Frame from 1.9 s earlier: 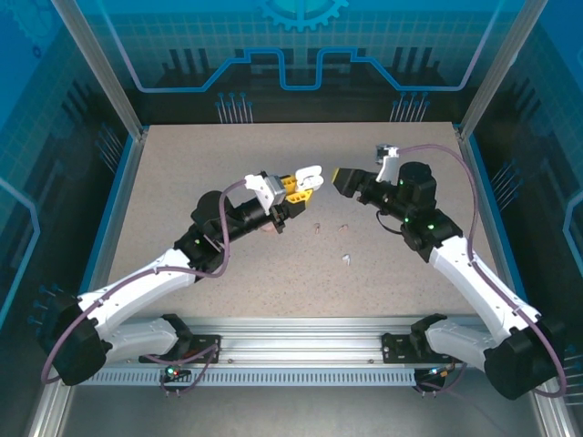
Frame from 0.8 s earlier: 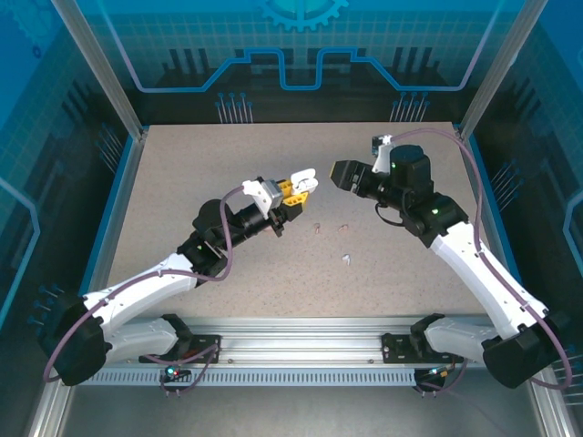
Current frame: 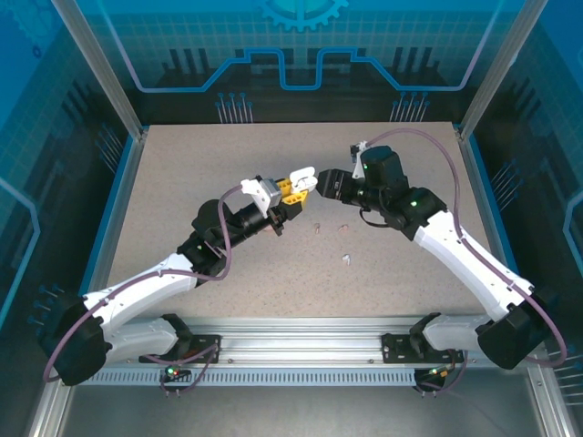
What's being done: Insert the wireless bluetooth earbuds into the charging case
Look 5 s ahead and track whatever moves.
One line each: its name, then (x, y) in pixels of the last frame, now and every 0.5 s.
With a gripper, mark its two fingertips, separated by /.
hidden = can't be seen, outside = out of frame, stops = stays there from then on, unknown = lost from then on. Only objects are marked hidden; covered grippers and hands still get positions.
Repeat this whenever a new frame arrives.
robot's right gripper: (321, 180)/(340, 184) (345, 196)/(367, 203) (349, 236)/(370, 243) (338, 251)/(357, 251) (339, 255)/(355, 252) (340, 256)/(354, 254) (340, 258)/(354, 255) (340, 258)/(352, 255) (341, 258)/(349, 256) (344, 254)/(351, 252) (346, 185)/(353, 184)

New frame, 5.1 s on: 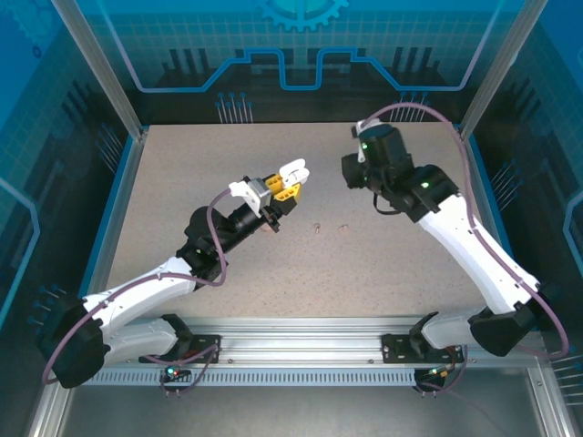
white earbud: hidden hidden (318, 139) (306, 152) (297, 166) (296, 168) (295, 169) (292, 176) stops
robot's right gripper: (349, 162)/(357, 161) (331, 135)/(339, 131) (318, 142)/(324, 136) (308, 152)/(314, 146) (298, 165)/(303, 159) (300, 164)/(306, 158) (300, 167)/(306, 161) (299, 169)/(308, 159) (300, 172)/(311, 160) (317, 162)/(334, 147) (286, 116)/(302, 107)

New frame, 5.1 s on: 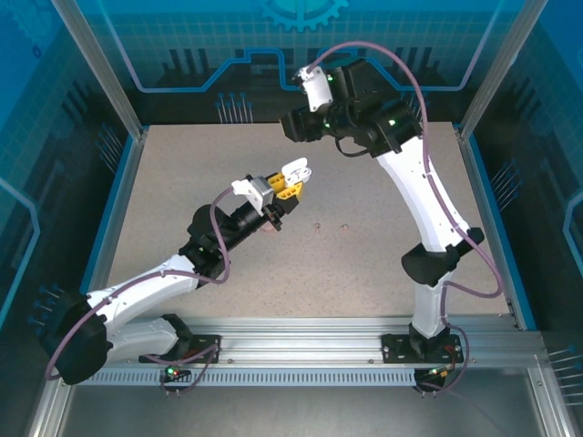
white charging case: (296, 173) (297, 174) (302, 179) (301, 179) (308, 179) (318, 180) (320, 176) (311, 179) (309, 179) (309, 179) hidden
robot's left gripper: (295, 177)/(300, 183) (296, 177)/(301, 183) (299, 179)/(304, 185) (298, 178)/(304, 184) (305, 179)/(310, 184) (316, 183)/(320, 185) (318, 179)/(323, 179) (311, 181)/(315, 179) (282, 176)/(306, 168) (241, 144)/(272, 137) (187, 174)/(215, 156)
robot's right gripper: (285, 123)/(300, 116) (285, 146)/(296, 141) (300, 155)/(310, 150) (305, 142)/(317, 137) (325, 147)/(338, 145) (373, 165)/(386, 168) (370, 179)/(383, 182) (367, 180)/(381, 183) (360, 181)/(380, 185) (327, 201)/(355, 203) (278, 201)/(306, 202)

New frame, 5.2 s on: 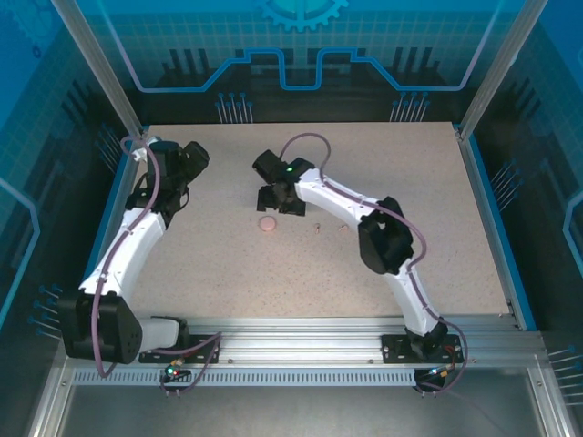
round pink charging case: (267, 223) (267, 223) (267, 223) (279, 232) (291, 241) (291, 241) (291, 241) (293, 236) (298, 213) (291, 208) (288, 206)
robot's left gripper: (171, 175)/(195, 152) (170, 185)/(192, 160) (175, 185)/(197, 161) (198, 194)/(218, 172) (223, 207)/(243, 188) (223, 211)/(243, 190) (223, 217)/(243, 195) (225, 227)/(244, 208) (259, 224)/(274, 216) (275, 219)/(285, 215) (280, 211)/(287, 207)
robot's right gripper: (267, 207)/(293, 210) (256, 222)/(279, 225) (259, 222)/(275, 225) (281, 235)/(295, 233) (282, 242)/(301, 240) (283, 241)/(302, 242) (285, 239)/(301, 241) (287, 239)/(300, 241) (294, 207)/(306, 212) (285, 201)/(296, 208) (282, 200)/(293, 208)

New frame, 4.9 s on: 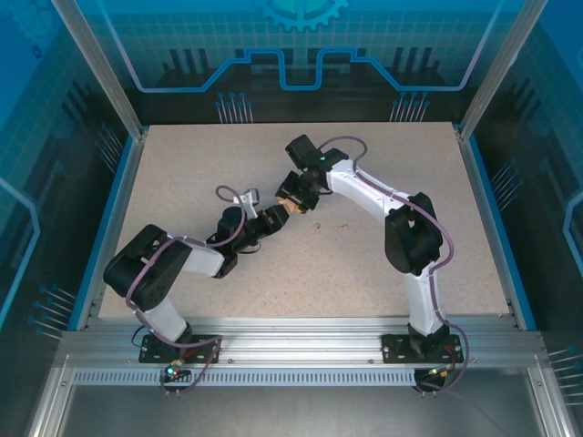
robot's left gripper: (280, 213)/(288, 209) (283, 208)/(288, 205) (283, 206)/(287, 203) (284, 205)/(287, 203) (287, 207)/(290, 205) (289, 208)/(291, 207) (293, 206)/(295, 206) stops
robot's right gripper: (282, 200)/(293, 207) (282, 200)/(293, 208) (281, 199)/(291, 207) (281, 198)/(292, 207) (307, 181)/(325, 196) (316, 203)/(331, 206) (300, 206)/(312, 205) (312, 200)/(323, 202) (308, 202)/(316, 202) (300, 205)/(306, 205) (299, 203)/(303, 203)

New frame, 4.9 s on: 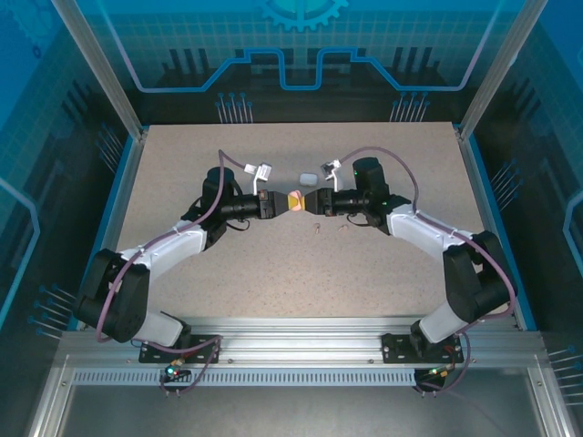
round pink charging case: (295, 200) (294, 198) (306, 194) (311, 198) (312, 201) (312, 202) (311, 202) (310, 204) (308, 206) (299, 197) (269, 173)
robot's left gripper: (294, 202)/(296, 202) (293, 200)/(295, 200) (280, 190)/(294, 190) (282, 178)/(297, 181) (301, 201)/(309, 203) (307, 205)/(313, 207) (309, 210)/(313, 210) (310, 211)/(312, 212) (309, 213)/(311, 214) (299, 203)/(302, 205) (271, 175)/(276, 179)
robot's right gripper: (299, 203)/(304, 204) (300, 201)/(300, 201) (312, 197)/(312, 197) (322, 201)/(322, 201) (318, 199)/(318, 199) (317, 200)/(317, 200) (316, 202)/(316, 202) (316, 203)/(316, 202) (322, 192)/(331, 187) (338, 186)/(354, 183) (318, 214)/(336, 214)

